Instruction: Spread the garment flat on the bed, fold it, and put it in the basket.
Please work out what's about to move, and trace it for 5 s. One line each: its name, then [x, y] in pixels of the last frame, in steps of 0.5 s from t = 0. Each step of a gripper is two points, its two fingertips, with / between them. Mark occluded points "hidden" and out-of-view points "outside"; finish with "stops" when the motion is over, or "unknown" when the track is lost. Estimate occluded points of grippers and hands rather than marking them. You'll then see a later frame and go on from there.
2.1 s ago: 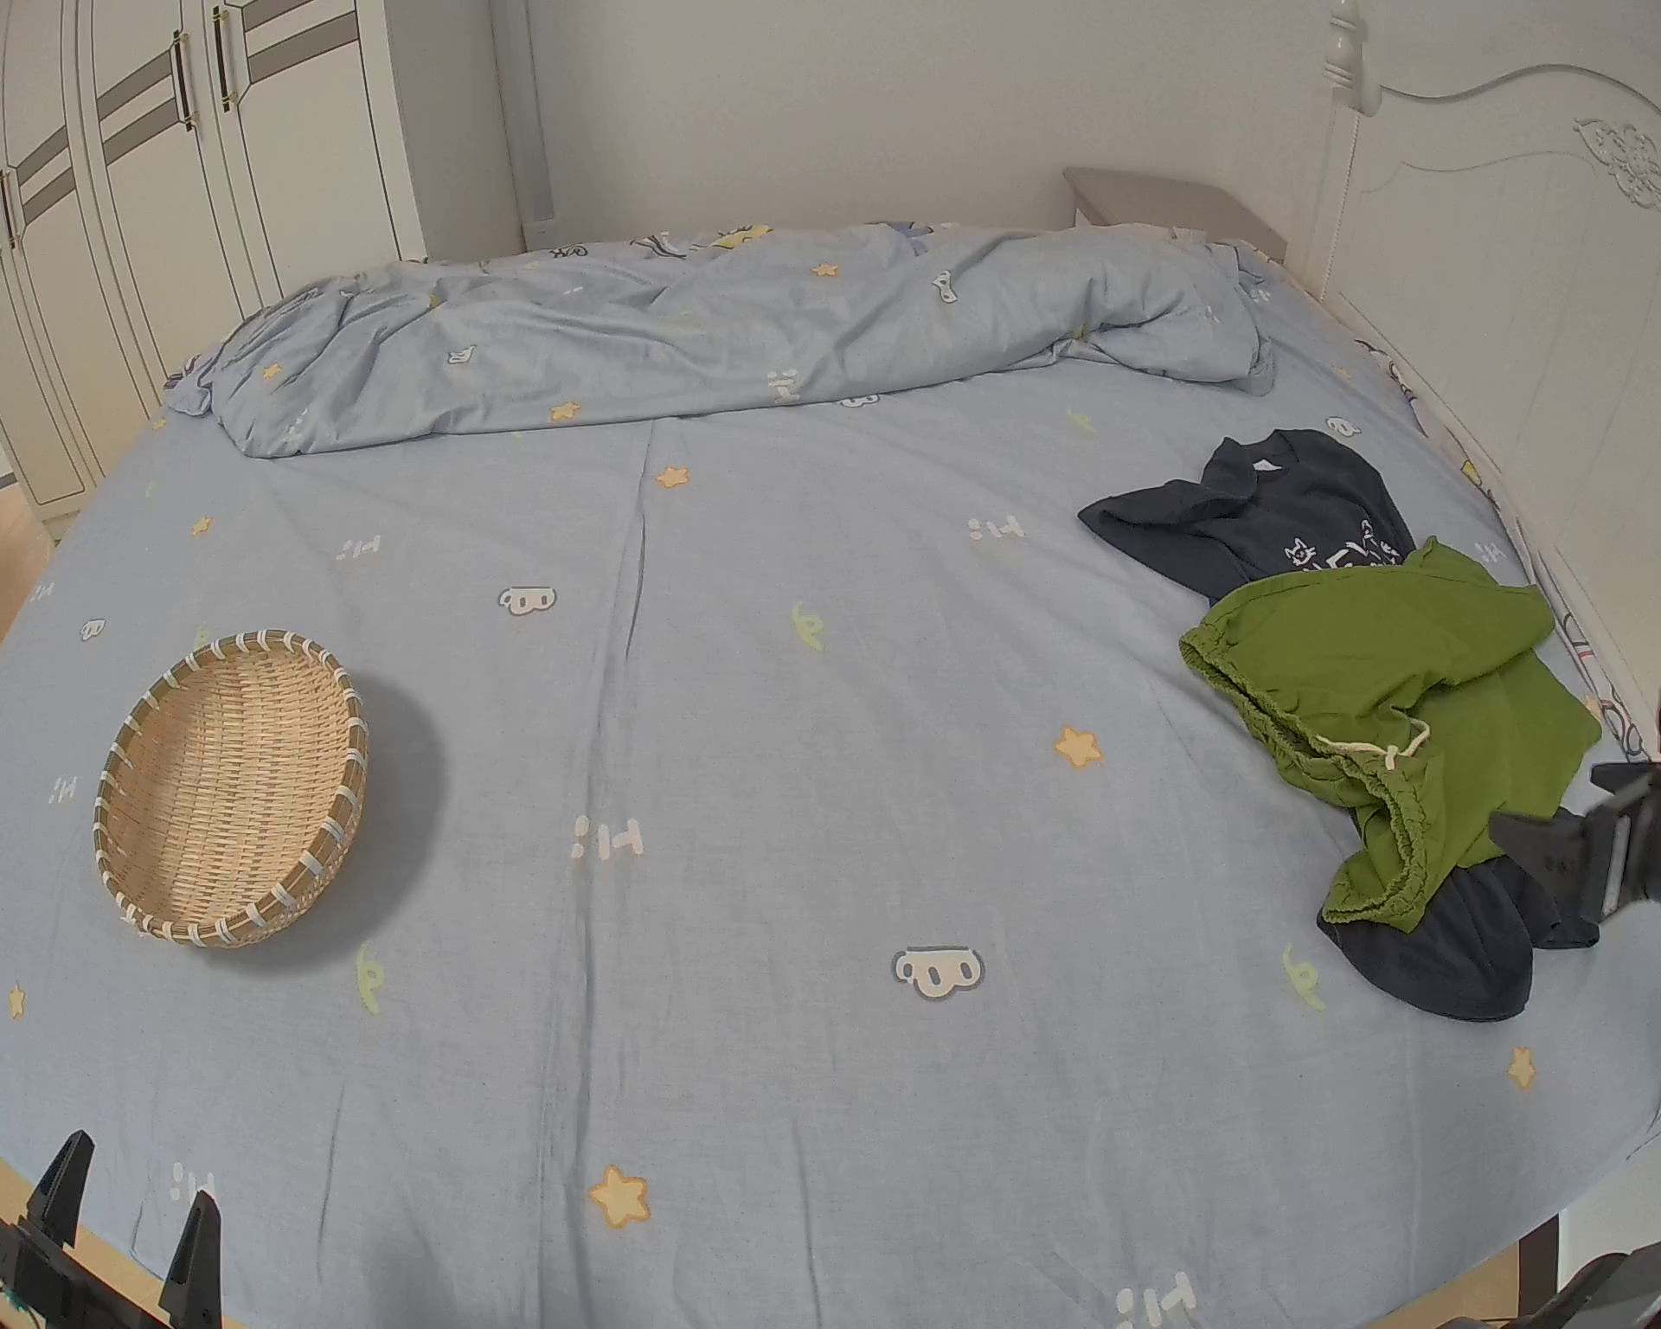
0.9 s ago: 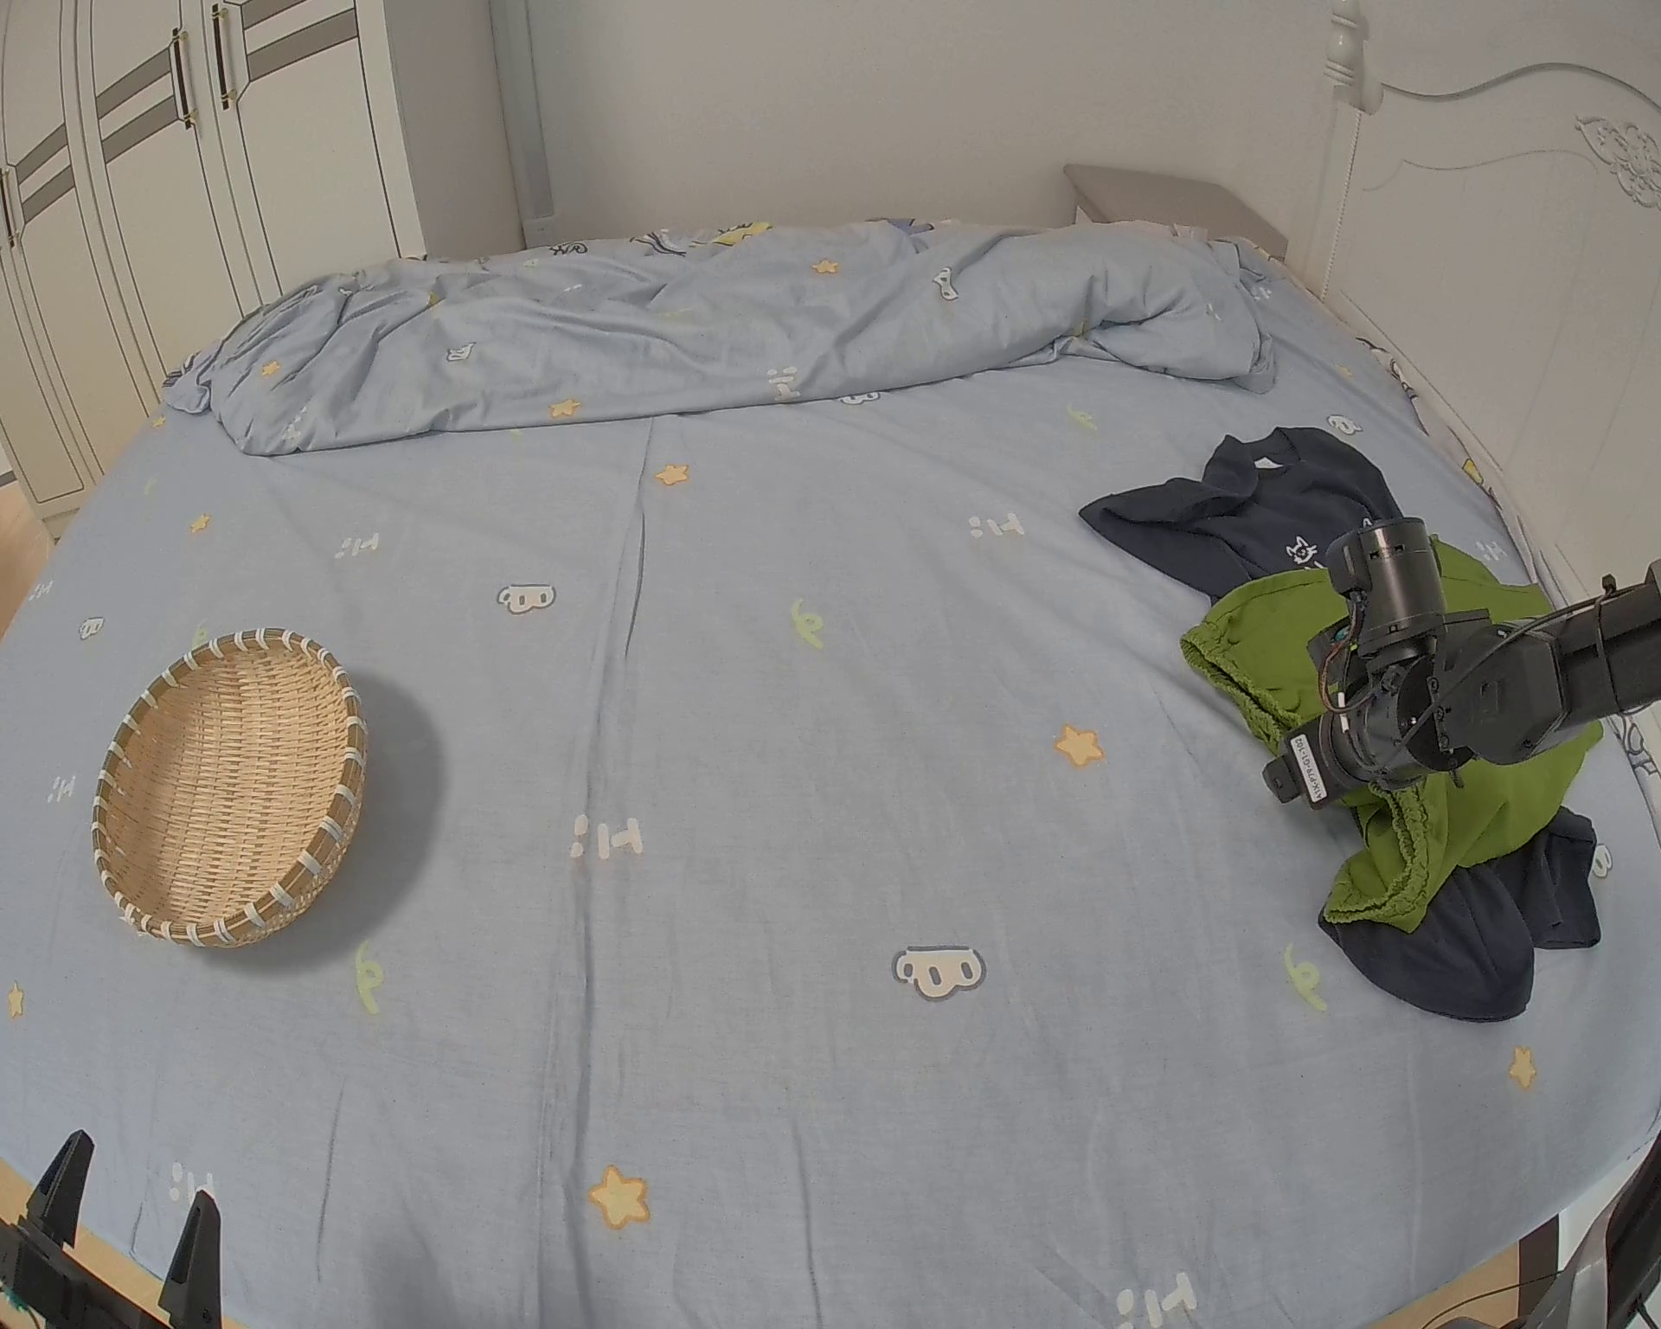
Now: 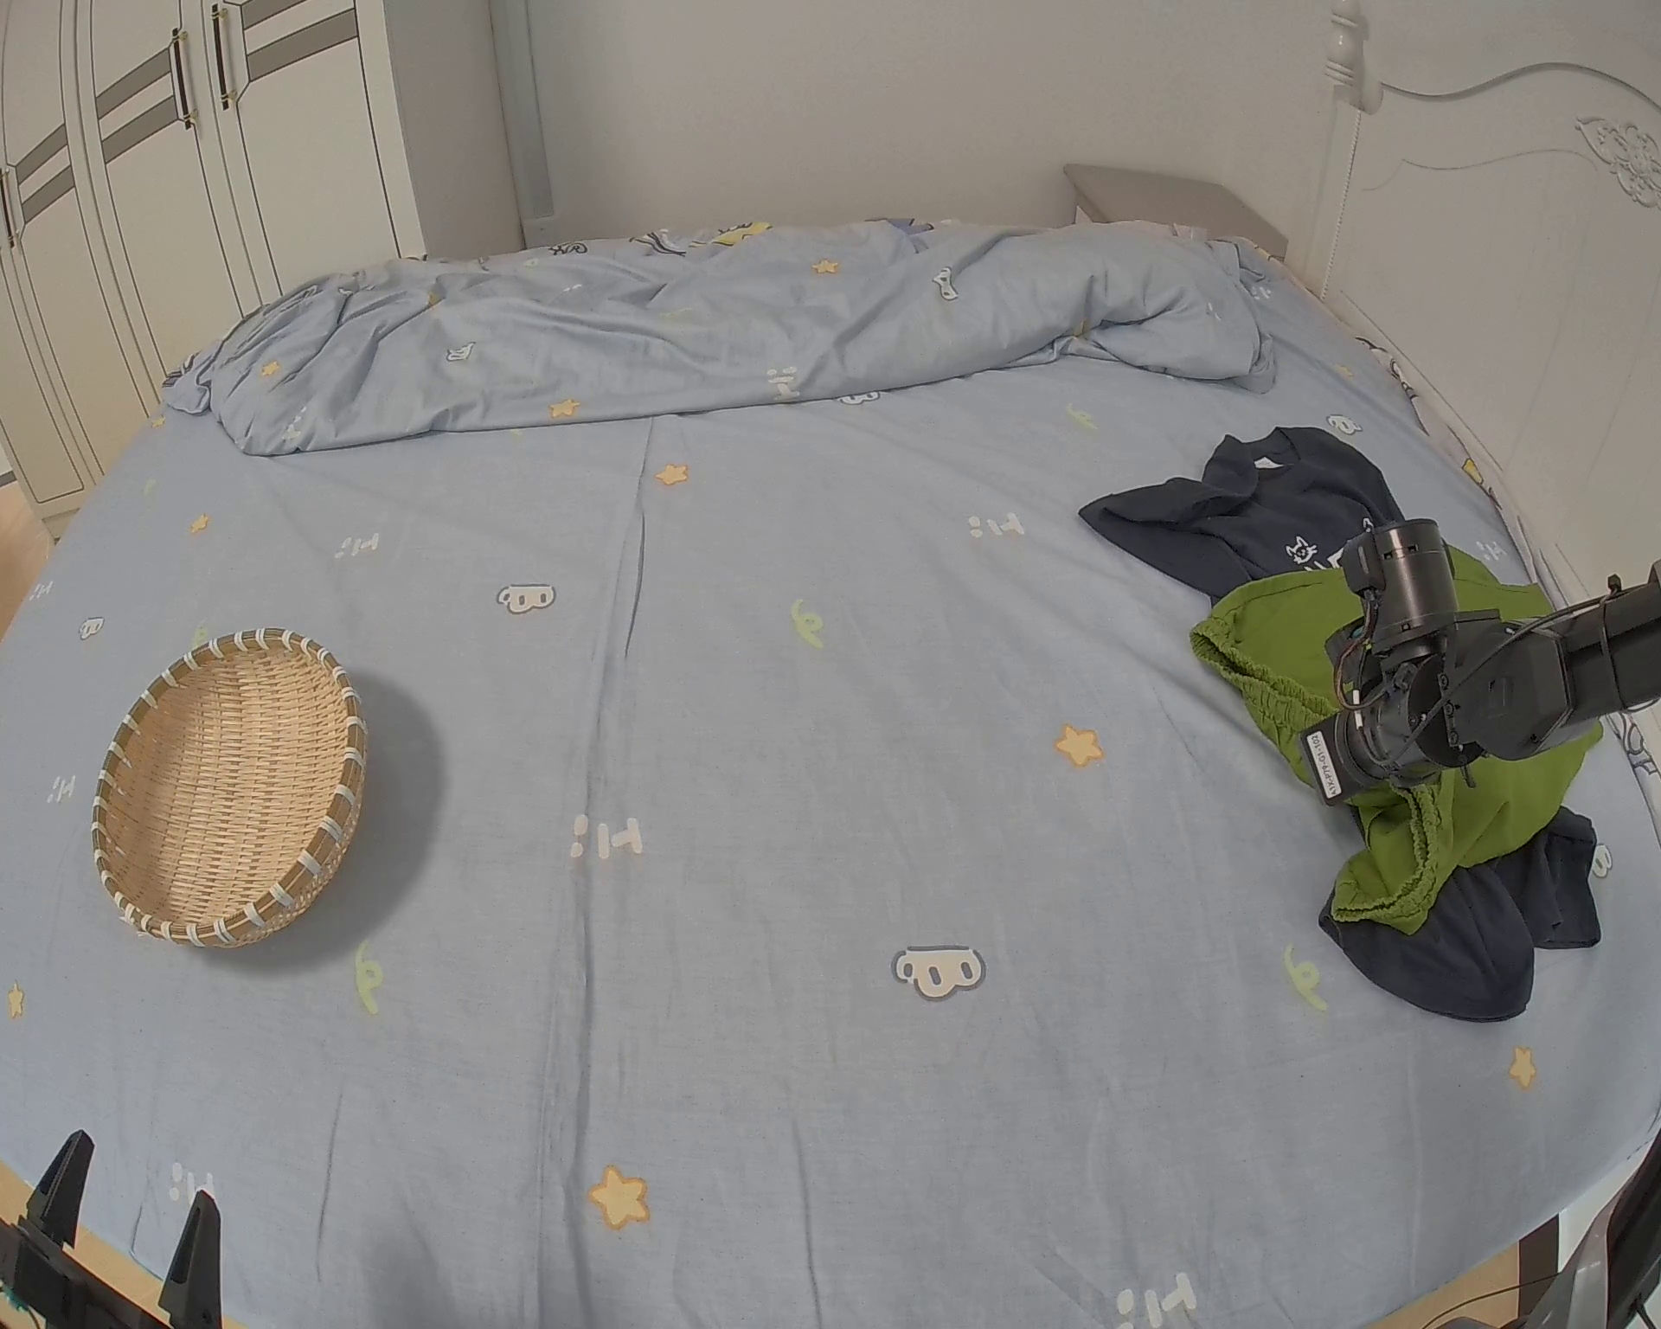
green drawstring shorts: [1404, 706] [1374, 720] [1271, 767] [1116, 816] [1003, 858] [966, 899] [947, 924] stops
robot's left gripper: [89, 1130]/[209, 1193] [89, 1130]/[209, 1193] [89, 1130]/[209, 1193] [89, 1130]/[209, 1193] [89, 1130]/[209, 1193] [89, 1130]/[209, 1193] [90, 1130]/[210, 1194] [84, 1122]/[209, 1192] [42, 1084]/[155, 1152] [53, 970]/[127, 1073] [423, 1043]/[527, 1127]
robot's right gripper: [1340, 745]/[1350, 739] [1284, 727]/[1296, 724] [1121, 740]/[1134, 740] [799, 709]/[817, 708] [677, 782]/[696, 778] [619, 842]/[768, 801] [754, 755]/[915, 730] [1025, 730]/[1153, 740] [1075, 755]/[1194, 766] [1081, 768]/[1199, 777] [1101, 842]/[1218, 833]

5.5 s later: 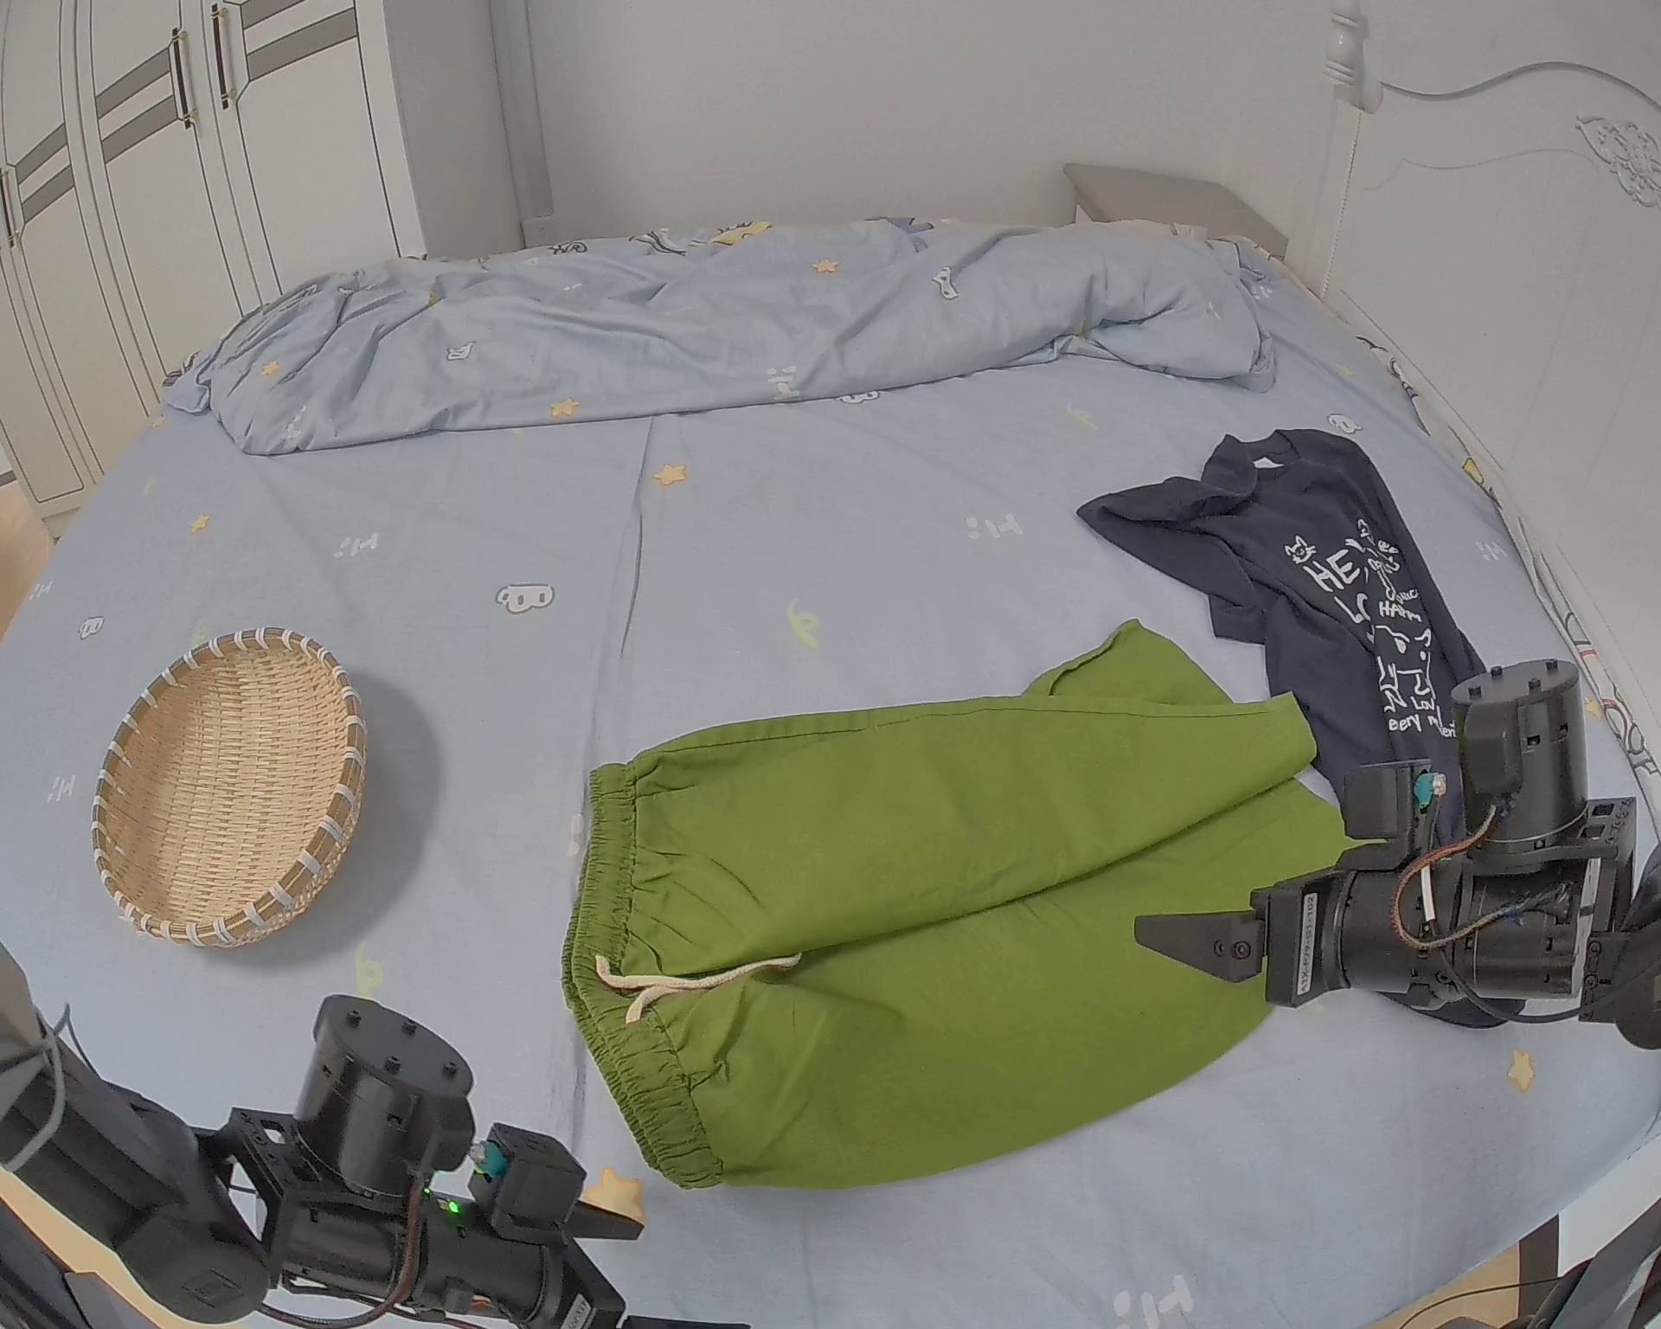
green drawstring shorts: [947, 924] [947, 924] [947, 924] [947, 924] [941, 918] [865, 972] [841, 987] stops
robot's left gripper: [638, 1221]/[738, 1324] [662, 1158]/[762, 1271] [686, 1126]/[784, 1243] [716, 1175]/[731, 1192] [688, 1156]/[699, 1164] [509, 1280]/[519, 1285] [433, 1245]/[442, 1251] [428, 1218]/[438, 1223] [424, 1205]/[433, 1209] stops
robot's right gripper: [1141, 927]/[1253, 898] [1158, 918]/[1268, 888] [1161, 915]/[1271, 886] [1161, 912]/[1271, 884] [1160, 914]/[1270, 885] [1171, 940]/[1279, 912] [1262, 1000]/[1336, 1005] [1234, 1074]/[1297, 1077] [1214, 1058]/[1264, 1071] [1210, 1046]/[1250, 1067] [1251, 1059]/[1254, 1061]

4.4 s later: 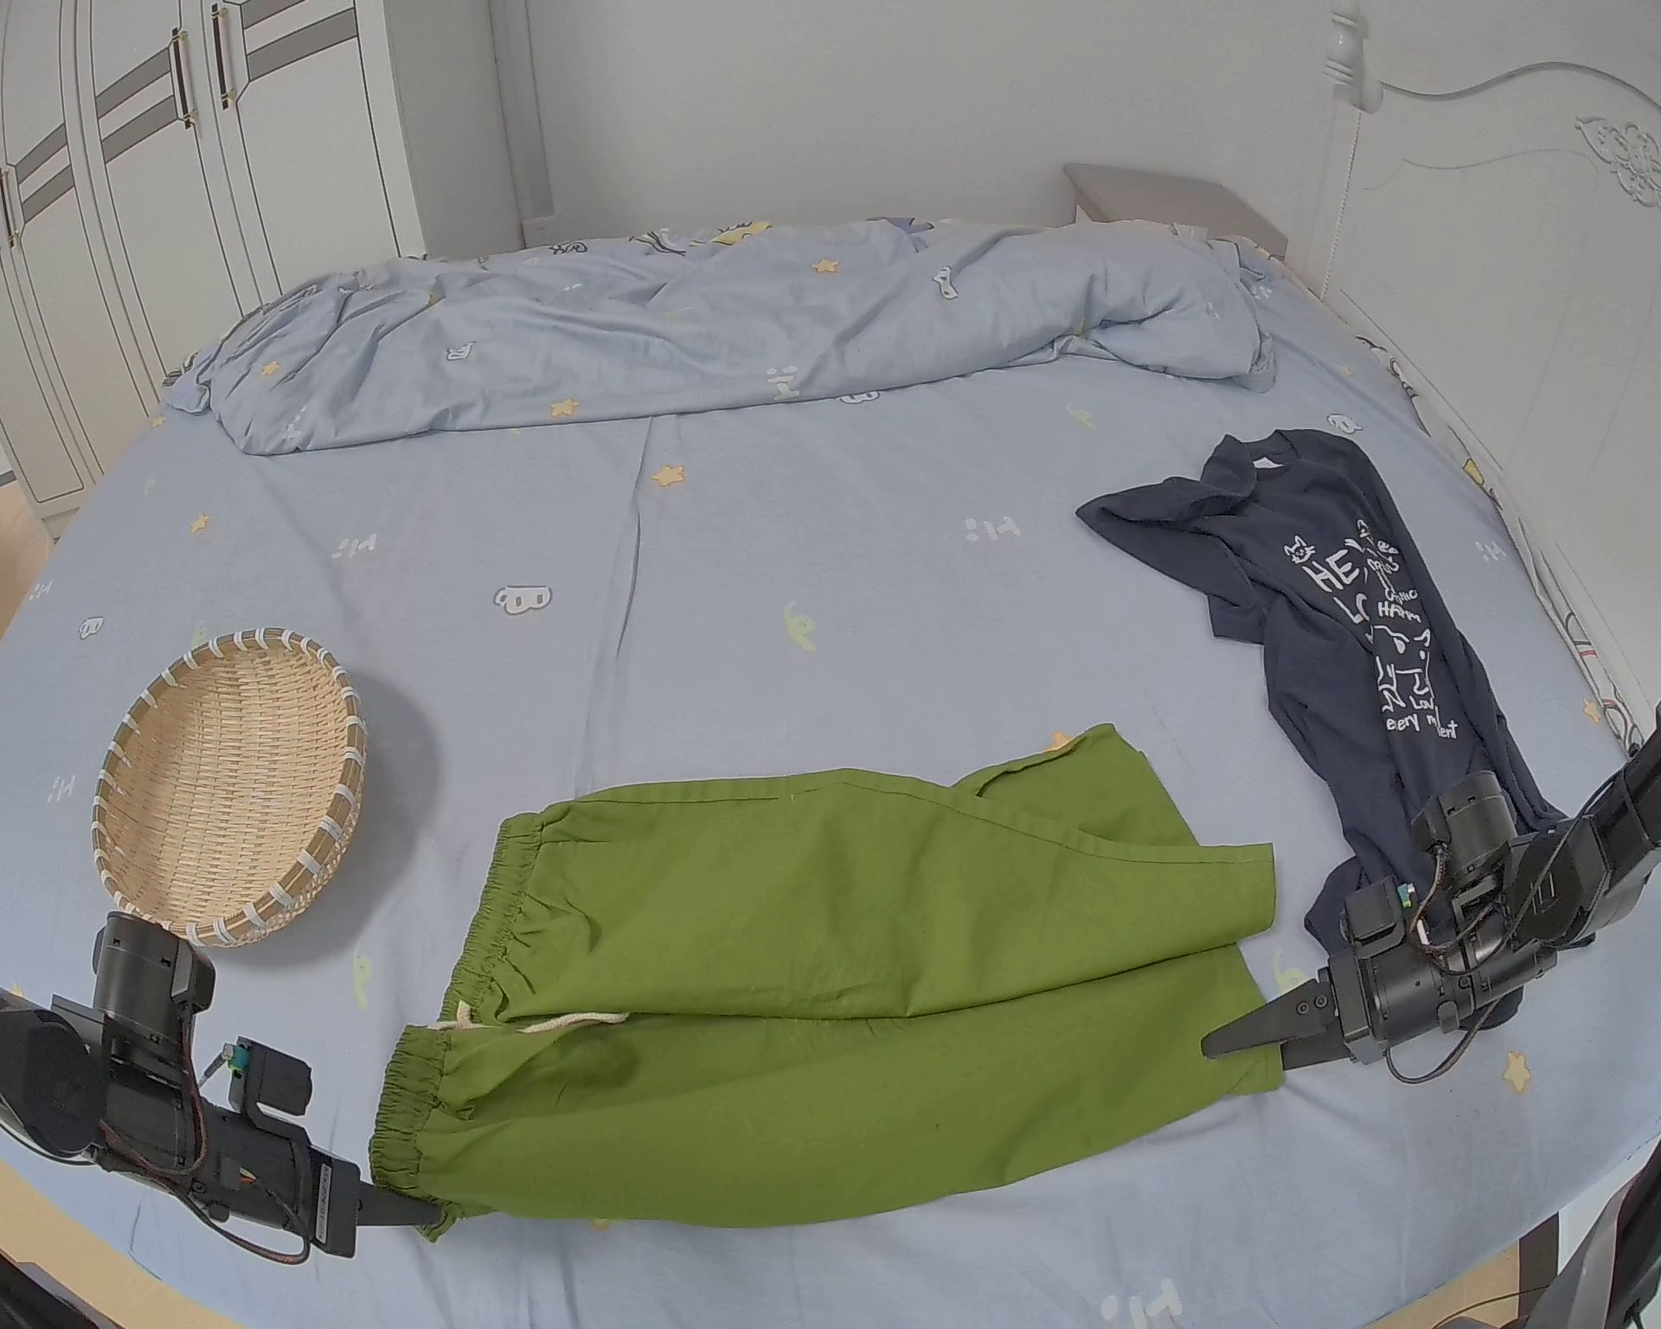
green drawstring shorts: [828, 989] [828, 989] [830, 997] [836, 1027] [842, 1058] [846, 1083] stops
robot's left gripper: [424, 1205]/[434, 1209] [421, 1198]/[431, 1202] [413, 1199]/[423, 1202] [389, 1218]/[398, 1221] [393, 1256]/[402, 1261] [403, 1267]/[422, 1277] [370, 1246]/[456, 1285] [310, 1107]/[395, 1132] [373, 825]/[465, 793] [515, 818]/[608, 789] [566, 846]/[602, 836]
robot's right gripper: [1206, 1048]/[1247, 1067] [1251, 1054]/[1254, 1057] [1257, 1083]/[1260, 1085] [1297, 1132]/[1301, 1133] [1302, 1194]/[1306, 1194] [1298, 1225]/[1302, 1225] [1268, 1234]/[1318, 1231] [1307, 1145]/[1365, 1126] [1309, 931]/[1367, 922] [1278, 928]/[1338, 923] [1274, 934]/[1335, 929]

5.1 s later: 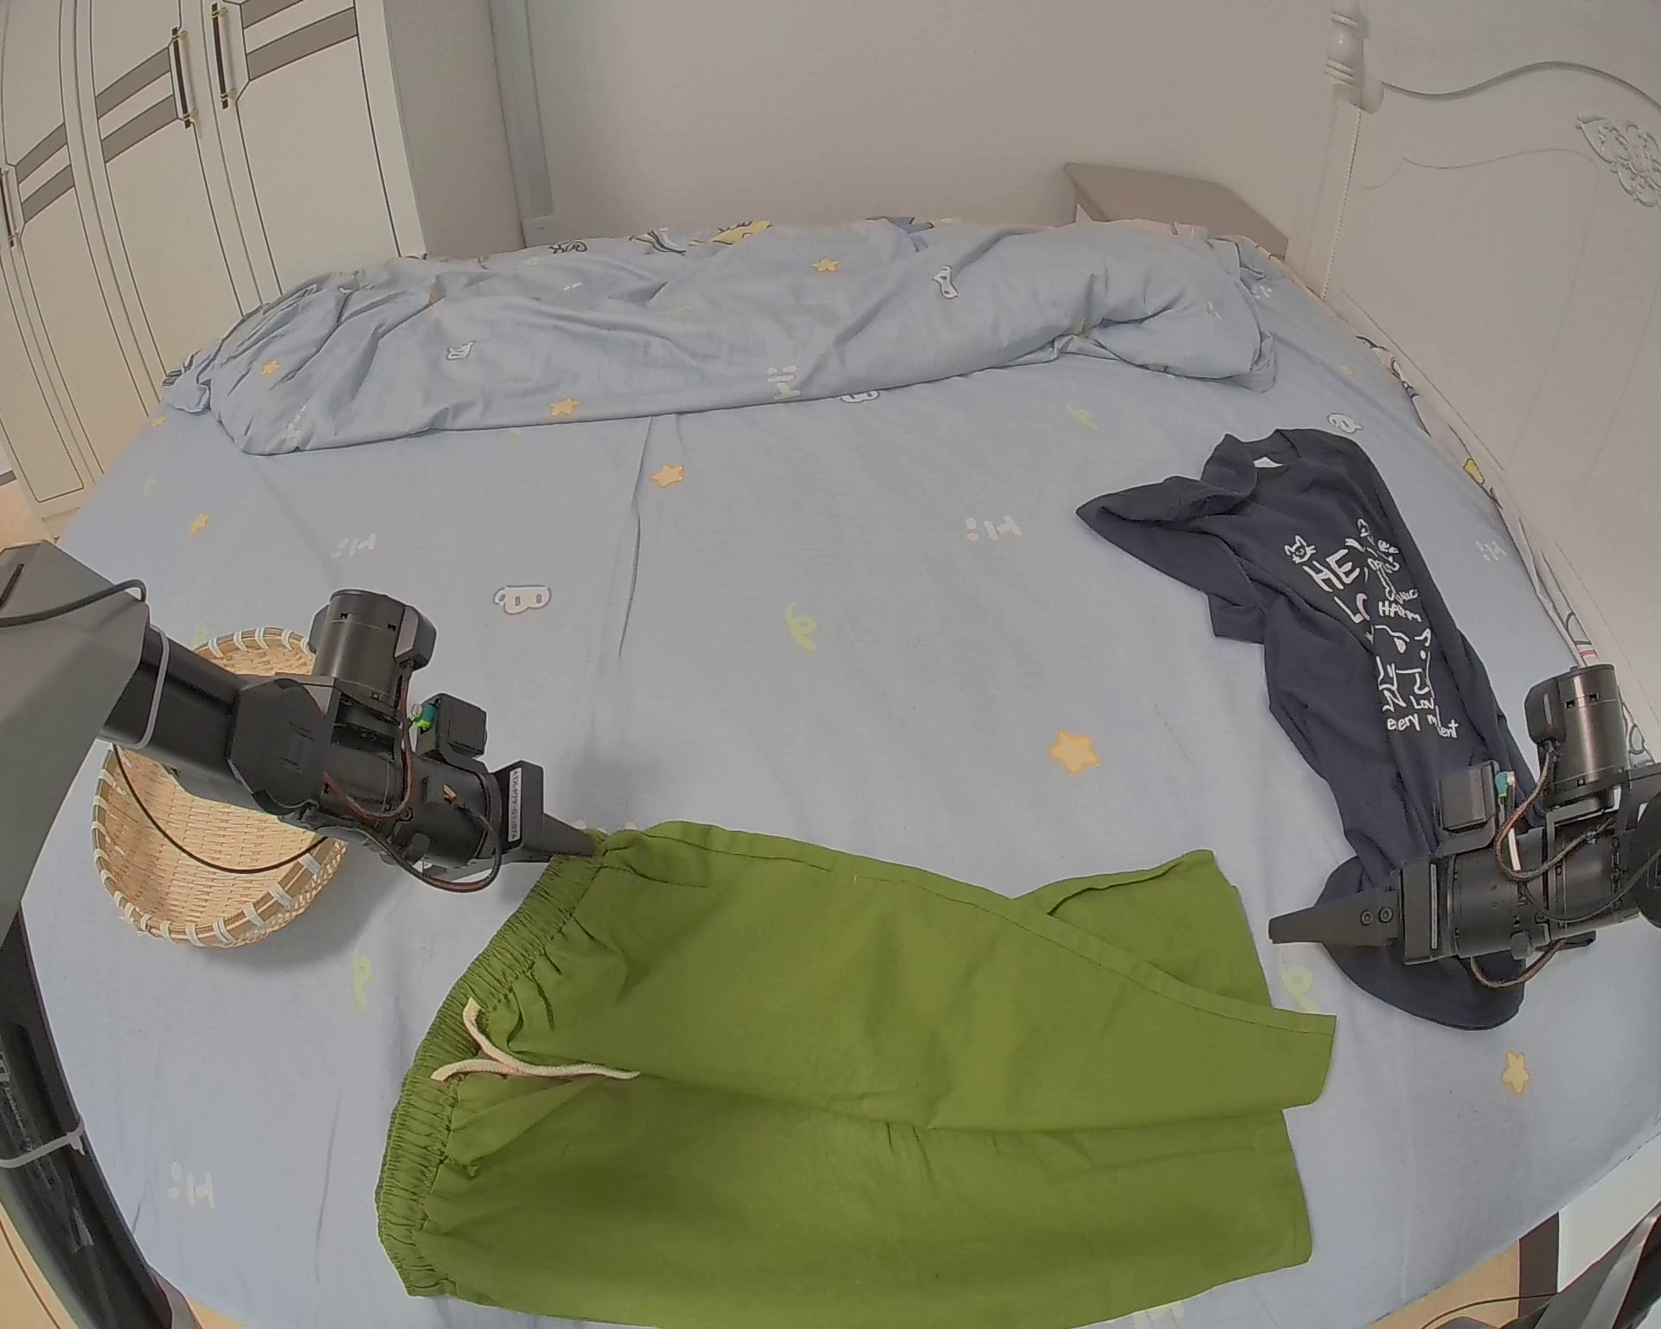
green drawstring shorts: [849, 1088] [846, 1085] [843, 1082] [843, 1082] [844, 1074] [845, 1034] [841, 990] [830, 959] stops
robot's left gripper: [580, 848]/[591, 845] [566, 839]/[573, 836] [560, 831]/[568, 829] [560, 830]/[567, 828] [559, 830]/[567, 827] [509, 799]/[516, 797] [423, 738]/[430, 735] [403, 705]/[410, 702] [411, 709]/[418, 706] [409, 702]/[416, 699] [394, 710]/[445, 687]
robot's right gripper: [1274, 932]/[1335, 927] [1284, 975]/[1344, 971] [1277, 1021]/[1339, 1016] [1261, 1044]/[1323, 1038] [1284, 1047]/[1289, 1046] [1275, 893]/[1280, 893] [1227, 635]/[1234, 635] [1158, 581]/[1165, 582] [1130, 592]/[1137, 591] [1105, 584]/[1111, 584] [1077, 595]/[1117, 592]

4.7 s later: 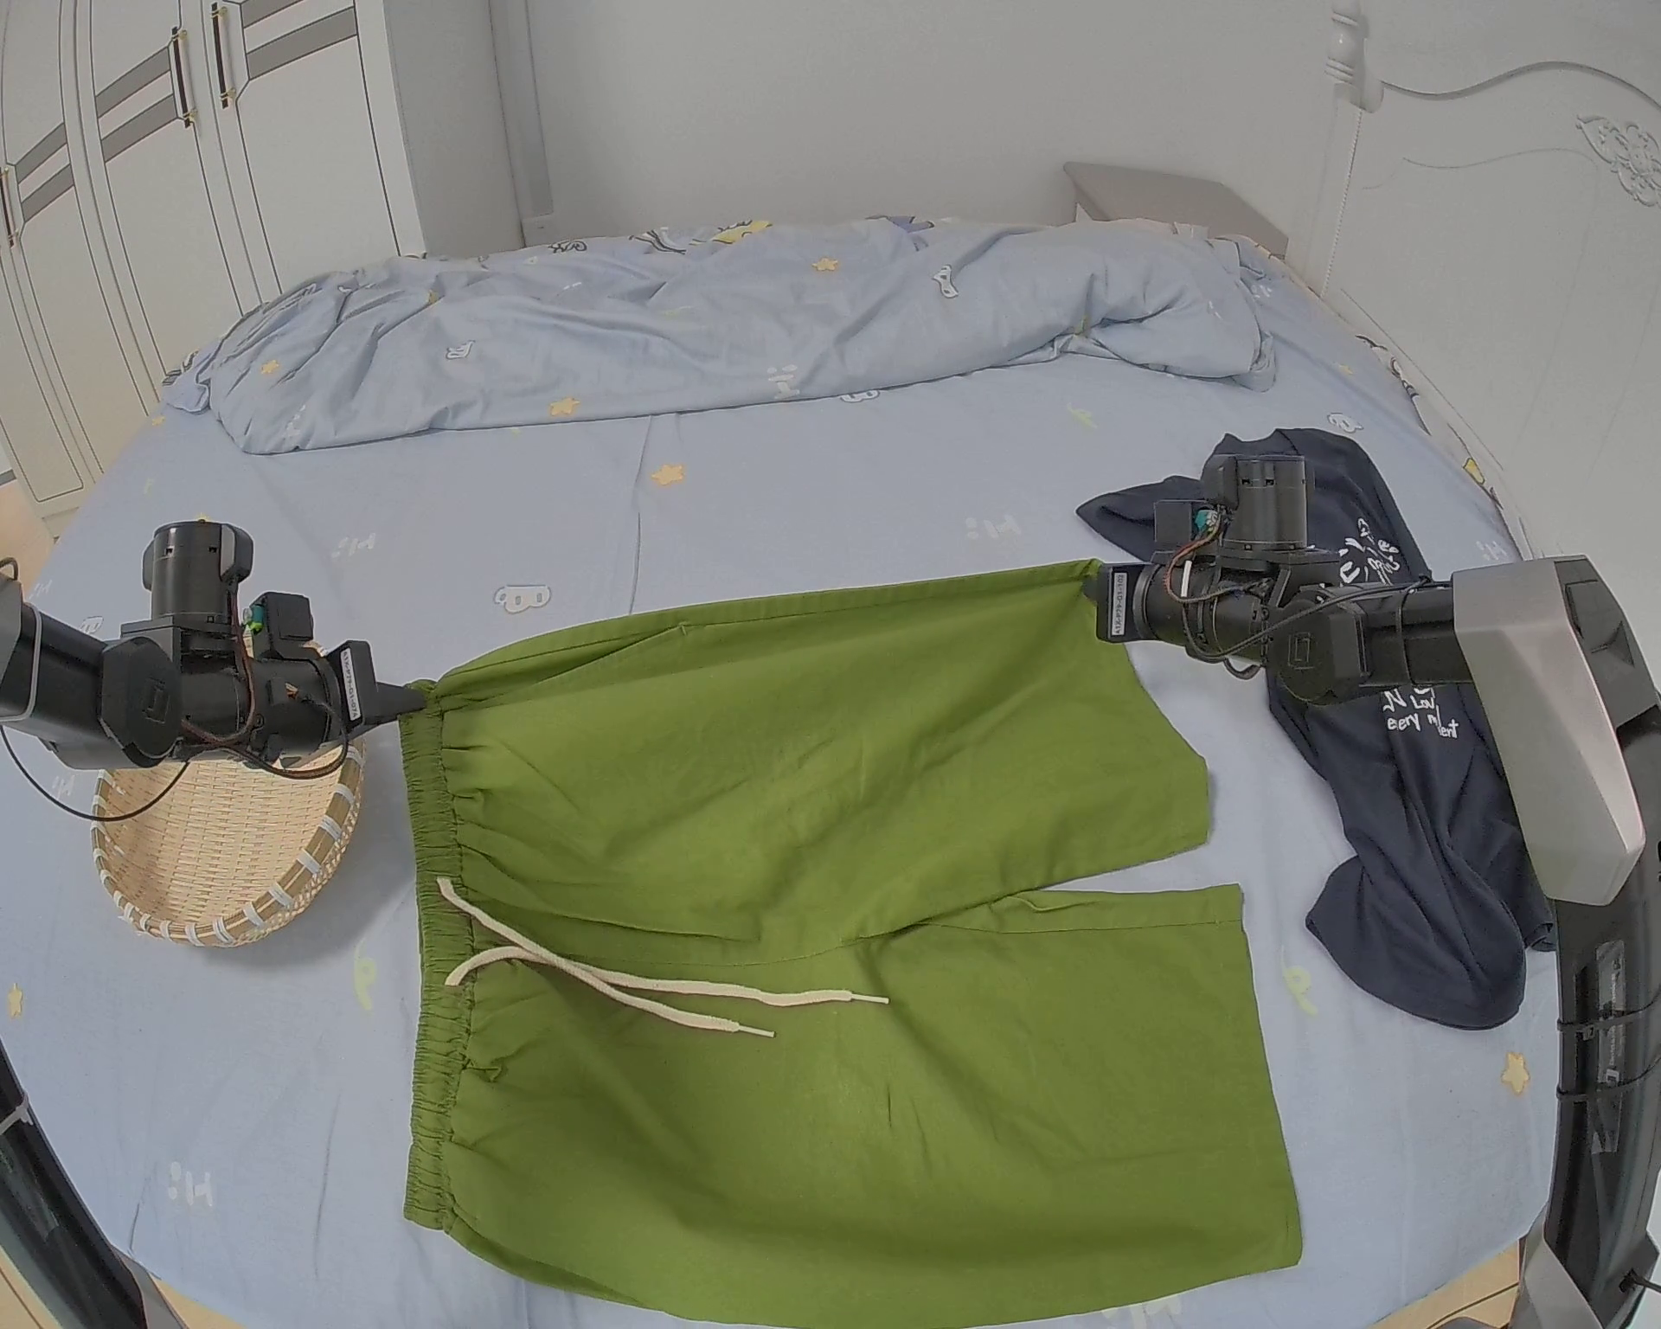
robot's left gripper: [408, 702]/[415, 699] [388, 716]/[469, 680] [396, 712]/[479, 667] [392, 927]/[465, 876] [407, 1195]/[466, 1173] [416, 1238]/[484, 1221] [432, 1200]/[496, 1182] [452, 1200]/[459, 1197] [409, 1201]/[415, 1199] [387, 1180]/[393, 1178] [380, 1172]/[386, 1170]
robot's right gripper: [1097, 585]/[1104, 585] [1036, 599]/[1130, 592] [1070, 575]/[1169, 578] [1149, 768]/[1249, 776] [1175, 933]/[1272, 938] [1178, 942]/[1275, 946] [1176, 936]/[1272, 940] [1179, 936]/[1275, 941] [1188, 1026]/[1280, 1025] [1218, 1192]/[1295, 1179] [1196, 1281]/[1262, 1259]

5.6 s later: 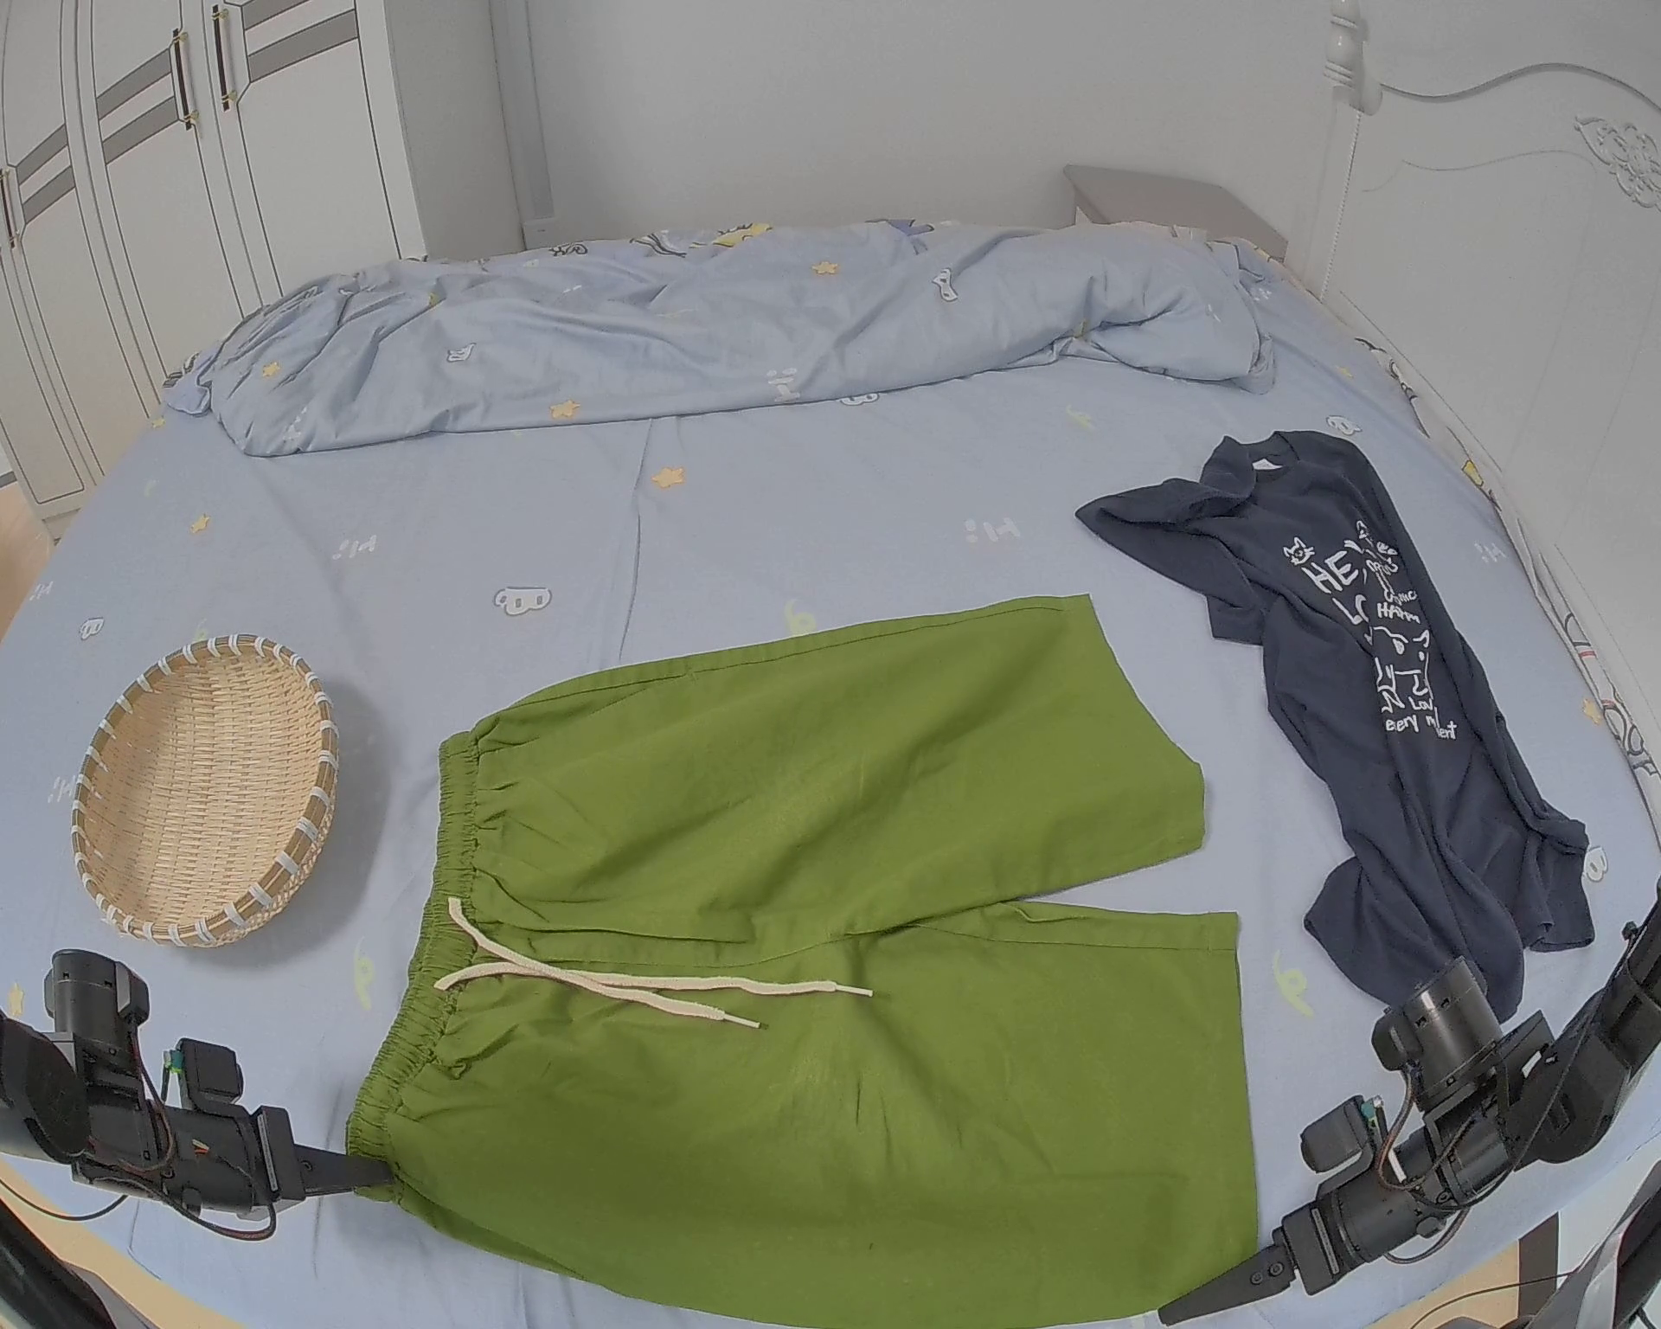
green drawstring shorts: [818, 976] [818, 976] [826, 984] [822, 972] [816, 889] [818, 822] [827, 772] [836, 753] [829, 760] [822, 767] [818, 771]
robot's left gripper: [381, 1172]/[387, 1170] [381, 1172]/[387, 1169] [380, 1174]/[385, 1171] [369, 1181]/[375, 1180] [318, 1051]/[324, 1048] [318, 866]/[323, 861] [382, 723]/[389, 714] [407, 691]/[414, 684] [393, 725]/[400, 718] [405, 723]/[412, 716] [421, 733]/[428, 726]
robot's right gripper: [1165, 1313]/[1231, 1281] [1171, 1307]/[1215, 1285] [1222, 1327]/[1228, 1323] [1232, 1299]/[1238, 1295] [1228, 1009]/[1235, 1007] [1185, 659]/[1193, 660] [1157, 595]/[1166, 597] [1158, 524]/[1167, 526] [1144, 542]/[1153, 544] [1139, 580]/[1147, 581] [1134, 616]/[1142, 618]

